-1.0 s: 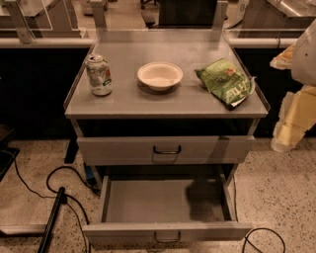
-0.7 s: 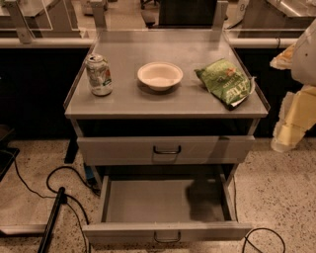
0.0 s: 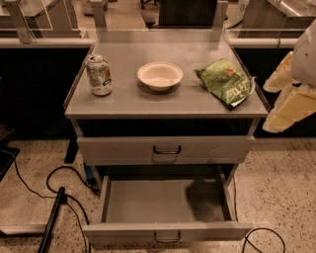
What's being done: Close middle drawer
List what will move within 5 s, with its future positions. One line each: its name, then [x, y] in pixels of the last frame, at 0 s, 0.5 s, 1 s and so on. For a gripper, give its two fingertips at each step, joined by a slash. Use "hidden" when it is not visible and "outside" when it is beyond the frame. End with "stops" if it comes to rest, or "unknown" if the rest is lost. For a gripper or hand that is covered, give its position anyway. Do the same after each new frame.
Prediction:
robot gripper with yellow fingers: [265, 88]/[267, 129] [265, 98]/[267, 125] [264, 107]/[267, 122] [263, 125]/[265, 131] [258, 158]/[261, 164] [253, 191]/[256, 197] [248, 205]/[251, 211] [243, 228]/[247, 234] [234, 237]/[237, 243] [229, 241]/[232, 246] [224, 245]/[227, 250]

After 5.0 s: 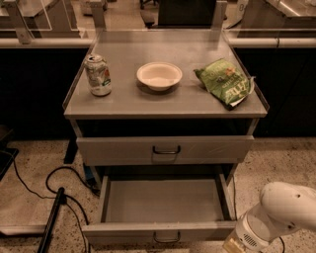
gray drawer with black handle: [166, 209] [166, 209] [166, 209] [166, 209] [166, 207] [166, 205] [165, 204] [165, 200] [165, 193] [165, 188] [164, 183]
robot gripper with yellow fingers: [224, 245]/[227, 250] [218, 249]/[222, 251] [213, 244]/[216, 248] [205, 235]/[208, 240] [202, 231]/[205, 235] [201, 230]/[204, 235] [200, 231]/[203, 236] [200, 230]/[203, 234] [199, 223]/[202, 228] [192, 205]/[196, 209] [190, 198]/[193, 202]

